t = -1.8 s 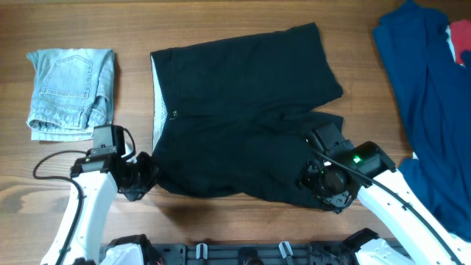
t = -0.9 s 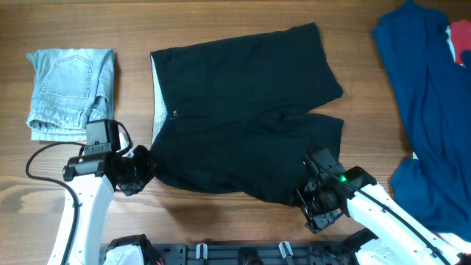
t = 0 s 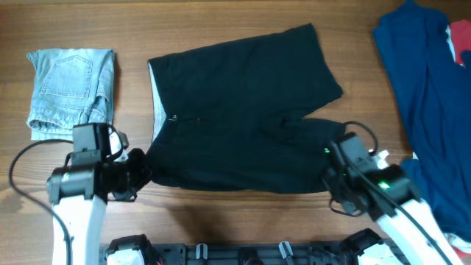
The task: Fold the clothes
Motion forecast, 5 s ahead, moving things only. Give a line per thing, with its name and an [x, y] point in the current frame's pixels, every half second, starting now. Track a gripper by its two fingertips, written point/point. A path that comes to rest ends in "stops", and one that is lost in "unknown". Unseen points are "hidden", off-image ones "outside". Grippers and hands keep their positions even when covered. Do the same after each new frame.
black shorts: [244, 116] [237, 127] [231, 122] [227, 118] [227, 118] [228, 118] [231, 117] [235, 116] [238, 115] [218, 119] [208, 118]
robot's left gripper: [154, 172]/[154, 172] [138, 161]/[138, 161] [136, 126]/[136, 126] [111, 125]/[130, 103] [116, 127]/[134, 107] [130, 140]/[155, 120] [133, 145]/[160, 125] [155, 129]/[155, 129] [158, 126]/[158, 126] [151, 109]/[151, 109] [146, 95]/[147, 95]
robot's right gripper: [333, 184]/[333, 184] [349, 145]/[349, 145] [307, 60]/[308, 60] [289, 60]/[320, 67] [290, 62]/[323, 68] [294, 83]/[328, 89] [289, 102]/[321, 107] [292, 99]/[324, 104] [299, 86]/[328, 92] [231, 105]/[231, 105] [206, 141]/[206, 141]

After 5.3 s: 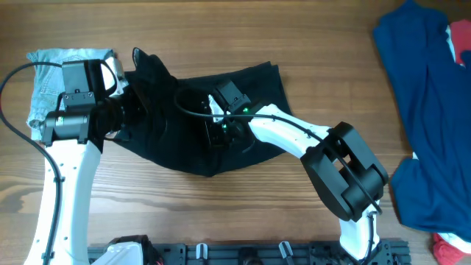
black shorts: [203, 118] [227, 117] [247, 116] [250, 117] [253, 119] [252, 120] [251, 120] [249, 123] [249, 130] [249, 131] [252, 132]
robot's left gripper: [147, 101]/[147, 101] [184, 94]/[185, 94] [237, 98]/[237, 98] [254, 100]/[254, 100] [263, 101]/[281, 90] [226, 97]/[238, 90] [223, 75]/[230, 73] [204, 119]/[210, 117] [189, 121]/[212, 114] [209, 96]/[237, 99] [233, 106]/[237, 106]
robot's right gripper: [202, 145]/[202, 145] [287, 105]/[288, 105] [295, 127]/[295, 127] [295, 127]/[295, 127] [295, 127]/[295, 127] [315, 103]/[316, 103] [278, 127]/[278, 127] [282, 132]/[282, 132] [307, 98]/[307, 98] stops

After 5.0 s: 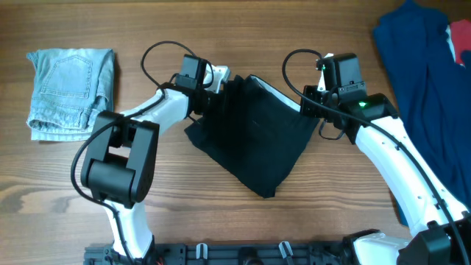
black shorts: [252, 132] [170, 87] [100, 76] [85, 77] [82, 79] stops
light blue denim shorts: [71, 93] [71, 93] [67, 93] [64, 92] [61, 92] stops
robot's left gripper: [233, 106]/[237, 106] [171, 64]/[172, 64] [57, 58]/[57, 58] [32, 64]/[32, 64] outside/[9, 80] [129, 76]/[163, 69] [137, 142]/[169, 136] [110, 159]/[154, 159] [113, 169]/[157, 168] stops
robot's right gripper: [308, 98]/[309, 98] [310, 104]/[311, 104] [311, 109]/[312, 109] [311, 109]/[312, 109] [308, 109]/[315, 110] [312, 93]/[332, 98] [339, 129]/[358, 133] [356, 160]/[394, 166] [353, 168]/[392, 177] [341, 137]/[387, 127] [325, 141]/[366, 131]

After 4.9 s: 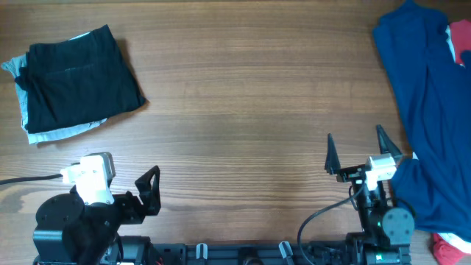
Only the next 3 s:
robot's left gripper: [114, 170]/[157, 168] [114, 170]/[157, 168] [113, 170]/[157, 168] [114, 162]/[155, 159] [123, 135]/[161, 137] [130, 141]/[167, 142] [130, 141]/[167, 142]
robot's right gripper: [331, 135]/[375, 126] [325, 141]/[366, 131] stops

